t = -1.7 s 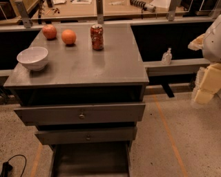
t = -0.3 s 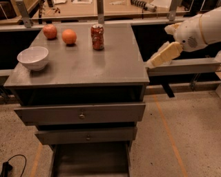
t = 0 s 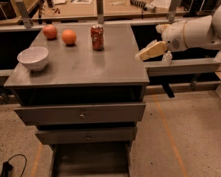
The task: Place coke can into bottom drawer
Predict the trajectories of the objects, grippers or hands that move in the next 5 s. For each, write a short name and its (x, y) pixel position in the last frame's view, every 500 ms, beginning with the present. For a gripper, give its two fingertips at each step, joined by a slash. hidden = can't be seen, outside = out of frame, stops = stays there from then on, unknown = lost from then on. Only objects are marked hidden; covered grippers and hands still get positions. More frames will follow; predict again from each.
robot gripper: (137, 58)/(157, 28) (131, 57)/(150, 28) (120, 54)/(141, 29) (106, 50)/(129, 29) (92, 47)/(115, 28) (90, 43)/(112, 27) (87, 39)/(109, 25) (85, 35)/(105, 23) (85, 33)/(104, 22) (87, 38)/(103, 27) (89, 39)/(99, 30)

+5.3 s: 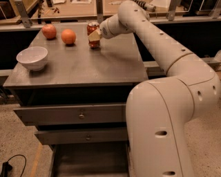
red coke can: (94, 35) (91, 34) (84, 41) (82, 42) (73, 49) (64, 63) (58, 84) (60, 107) (66, 125) (65, 133) (62, 147)
robot gripper: (89, 38)/(95, 32) (87, 38)/(93, 31) (80, 45)/(86, 38) (78, 45)/(85, 39) (70, 53)/(76, 46) (61, 67)/(68, 60) (55, 87)/(63, 79) (58, 110)/(64, 101) (63, 129)/(69, 120) (61, 136)/(68, 127) (58, 150)/(65, 143)

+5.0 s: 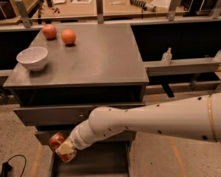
red coke can: (62, 147) (66, 159) (71, 166) (74, 169) (76, 168) (85, 166) (93, 164) (97, 164) (99, 165) (104, 167) (114, 167)
robot gripper: (58, 150)/(65, 143) (61, 162)/(68, 155) (67, 169)/(73, 163) (69, 171)/(76, 166) (71, 171)/(78, 165) (81, 167)/(87, 162) (89, 164)/(95, 160) (92, 163)/(99, 159) (93, 162)/(103, 157) (93, 161)/(106, 155) (88, 162)/(107, 155)

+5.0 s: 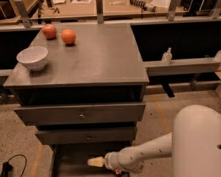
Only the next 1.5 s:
robot gripper: (88, 162)/(107, 155) (94, 160)/(111, 154) (105, 162)/(120, 158) (118, 166)/(132, 165)

